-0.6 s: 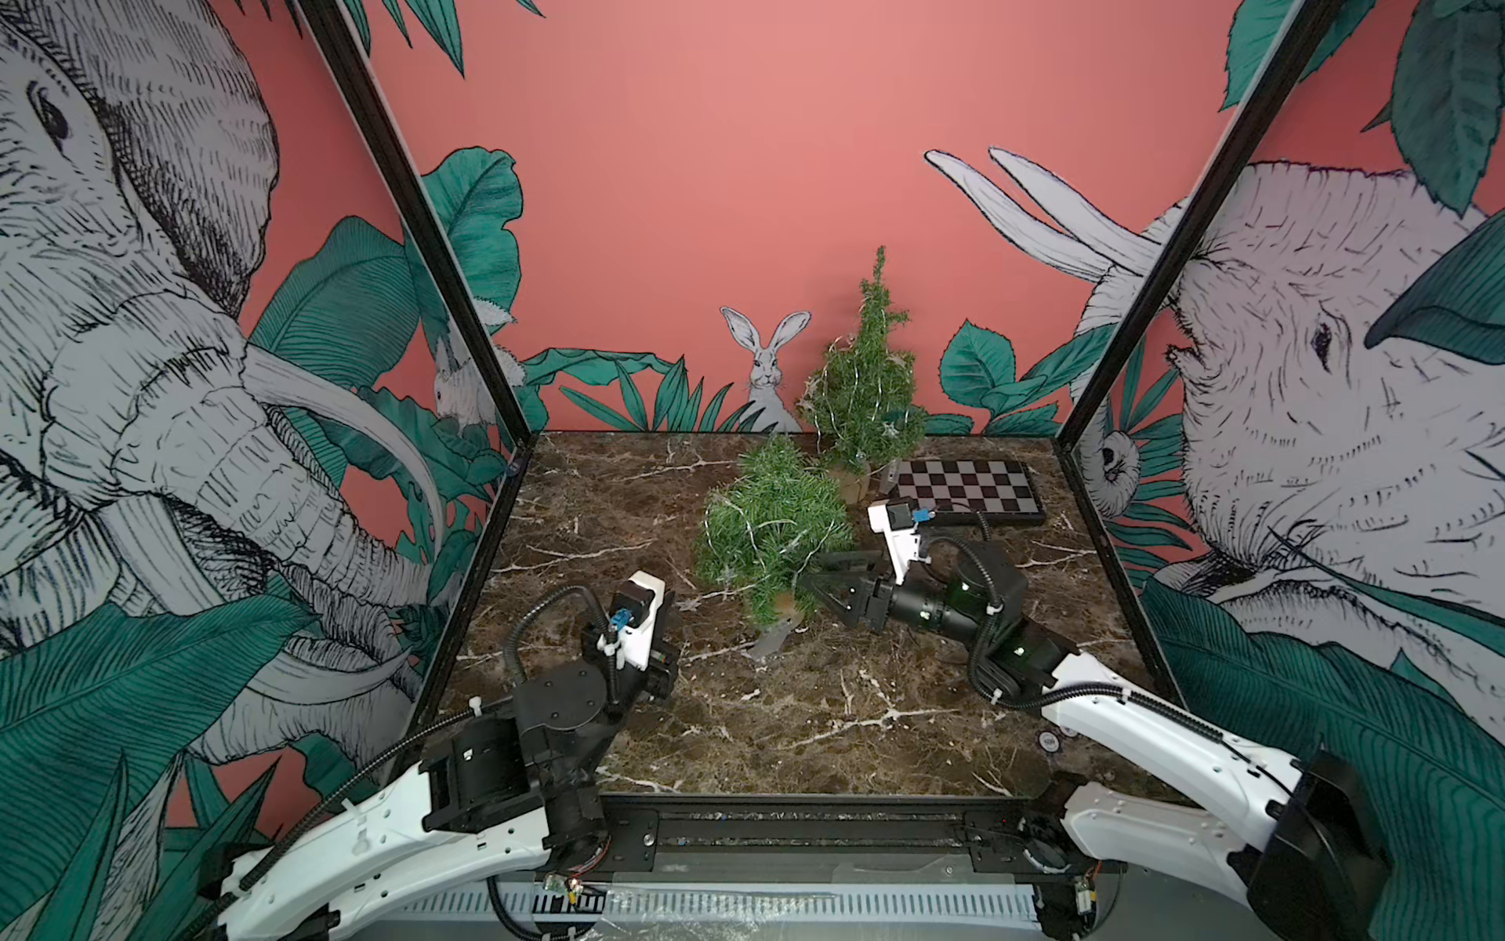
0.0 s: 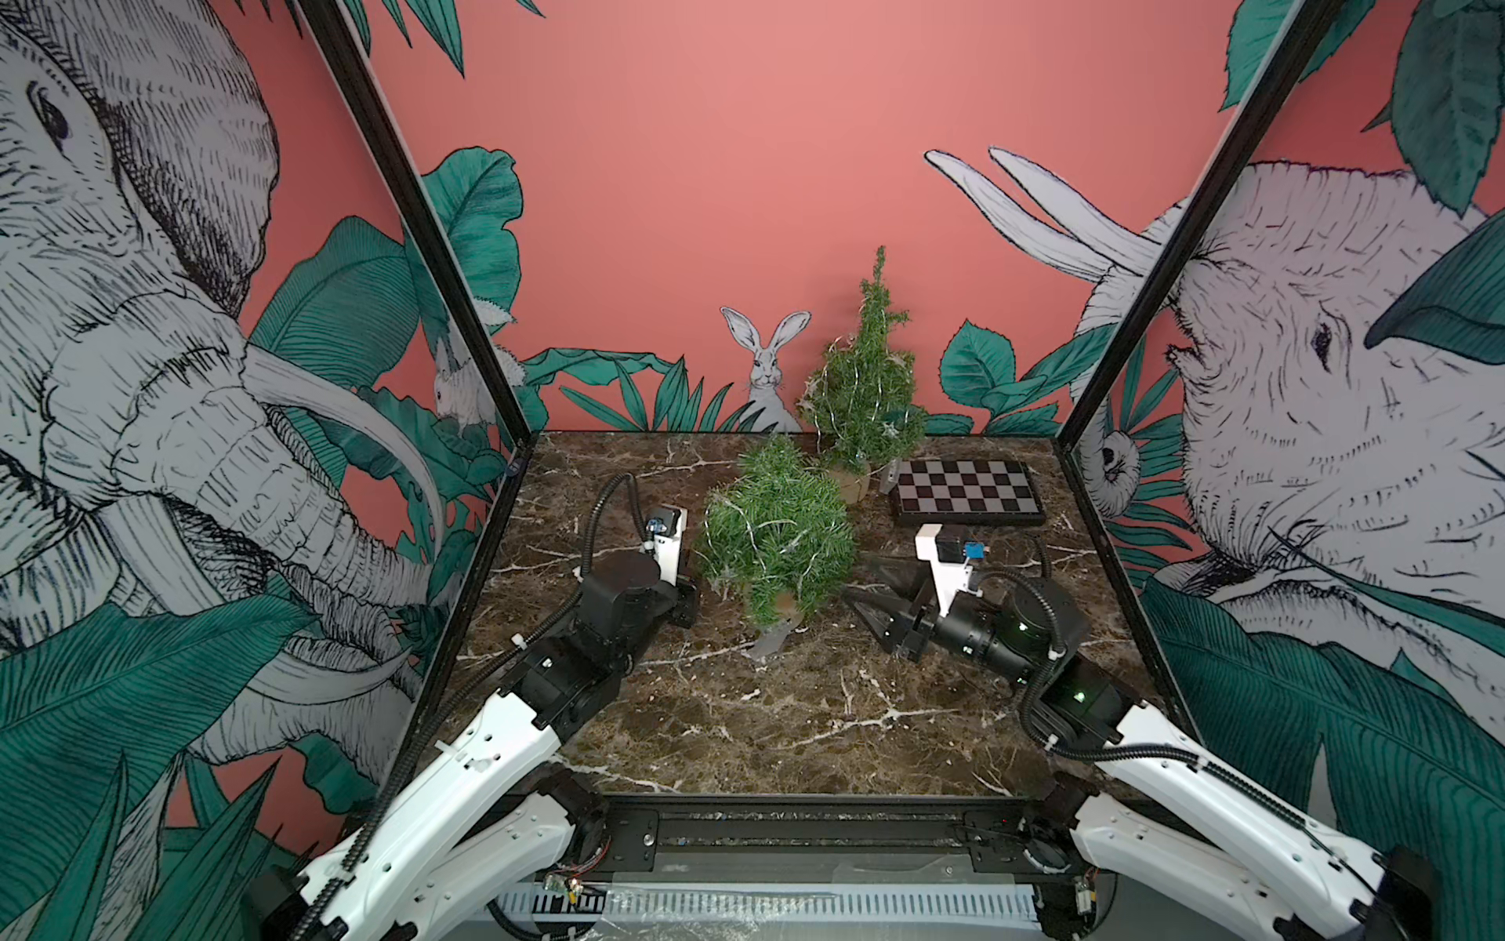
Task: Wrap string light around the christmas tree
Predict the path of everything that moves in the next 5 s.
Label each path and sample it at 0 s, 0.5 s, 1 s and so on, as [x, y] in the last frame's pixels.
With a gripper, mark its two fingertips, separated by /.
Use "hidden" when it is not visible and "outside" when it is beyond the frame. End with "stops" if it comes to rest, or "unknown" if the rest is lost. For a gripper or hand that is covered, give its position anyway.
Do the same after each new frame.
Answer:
left gripper: [689, 574]/[706, 586] [690, 550]/[706, 562] [691, 527]/[706, 539] [690, 540]/[704, 548] [680, 571]/[691, 567] [675, 552]/[686, 551] [696, 503]/[705, 511] [689, 518]/[688, 533] [654, 510]/[664, 523] [597, 545]/[633, 548] [562, 581]/[617, 580]
right gripper: [839, 595]/[870, 562] [843, 599]/[875, 568] [846, 604]/[881, 573] [850, 599]/[885, 572] [860, 593]/[894, 568] [863, 588]/[899, 565] [858, 583]/[896, 561] [860, 581]/[897, 560] [878, 582]/[915, 578] [926, 569]/[986, 572] [950, 573]/[1025, 570]

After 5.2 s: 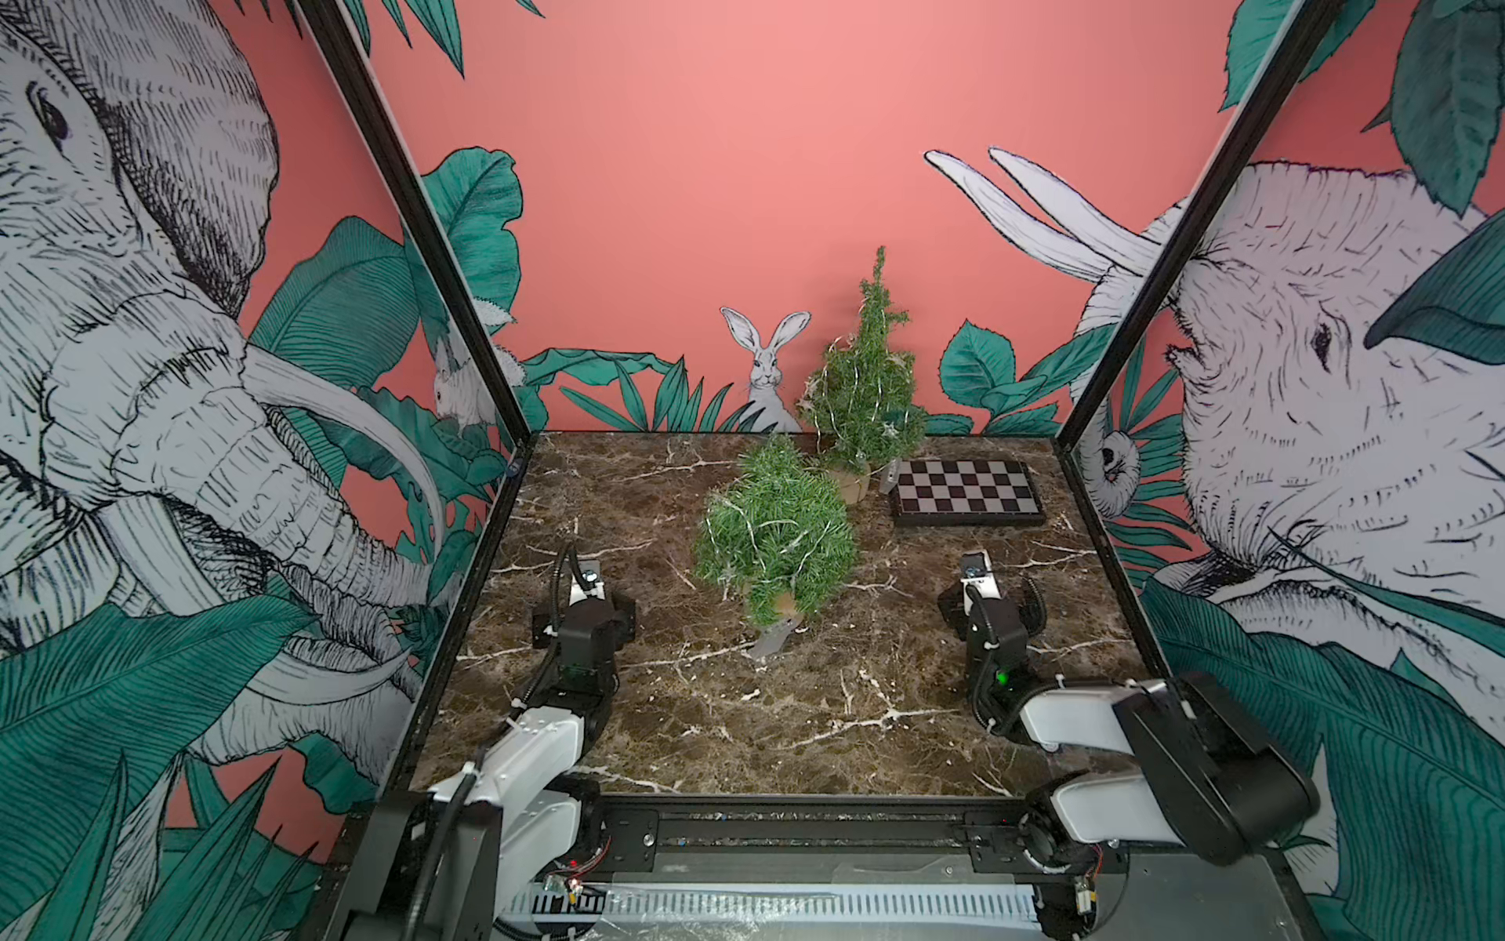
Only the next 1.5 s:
left gripper: [555, 583]/[616, 583] [584, 567]/[635, 565] [595, 560]/[643, 558] [595, 560]/[644, 558]
right gripper: [950, 581]/[1025, 576] [968, 561]/[1030, 560] stops

